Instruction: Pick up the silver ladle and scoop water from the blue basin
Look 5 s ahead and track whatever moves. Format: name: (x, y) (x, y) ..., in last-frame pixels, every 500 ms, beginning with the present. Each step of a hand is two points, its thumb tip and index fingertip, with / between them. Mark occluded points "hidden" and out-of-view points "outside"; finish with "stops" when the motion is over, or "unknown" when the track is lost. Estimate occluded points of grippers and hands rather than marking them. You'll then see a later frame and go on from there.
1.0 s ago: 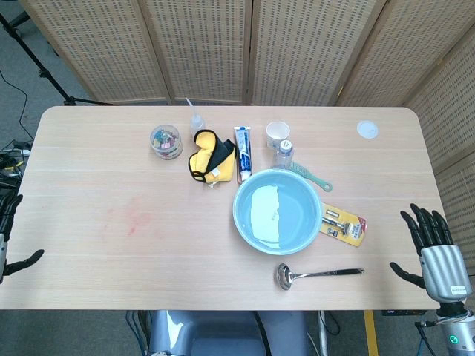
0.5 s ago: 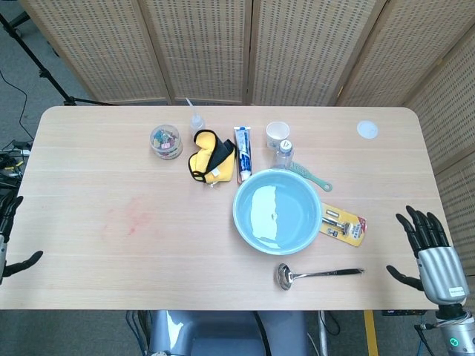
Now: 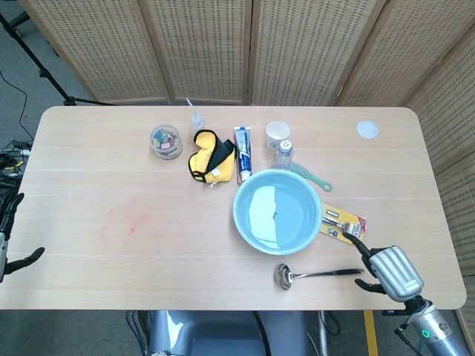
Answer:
silver ladle: (315, 275) (315, 275) (315, 275) (315, 275) (315, 275) (315, 275) (315, 276) (314, 279) (316, 279) (326, 276) (331, 261)
right robot hand: (355, 280)/(344, 234) (333, 287)/(322, 259) (332, 277)/(326, 261) (337, 276)/(332, 262) (340, 277)/(335, 263) (341, 278)/(337, 265) (341, 275)/(338, 267) (342, 273)/(340, 268) (347, 273)/(345, 268) (360, 270)/(357, 265) (367, 256)/(364, 250)

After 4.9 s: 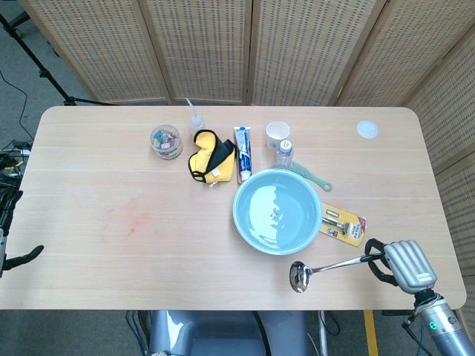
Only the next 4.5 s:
silver ladle: (335, 266) (310, 229) (281, 194) (286, 188) (298, 183) (303, 194) (303, 202) (304, 211) (298, 214) (294, 211)
left robot hand: (43, 246)/(22, 192) (45, 247)/(25, 192) (47, 247)/(28, 192) (47, 245)/(27, 191) (46, 245)/(26, 190) (47, 245)/(27, 190) (48, 245)/(30, 190) stops
right robot hand: (370, 261)/(367, 255) (349, 222)/(346, 215) (315, 189)/(312, 182) (320, 184)/(318, 177) (324, 180)/(323, 173) (322, 191)/(321, 182) (324, 200)/(322, 192) (327, 208)/(325, 201) stops

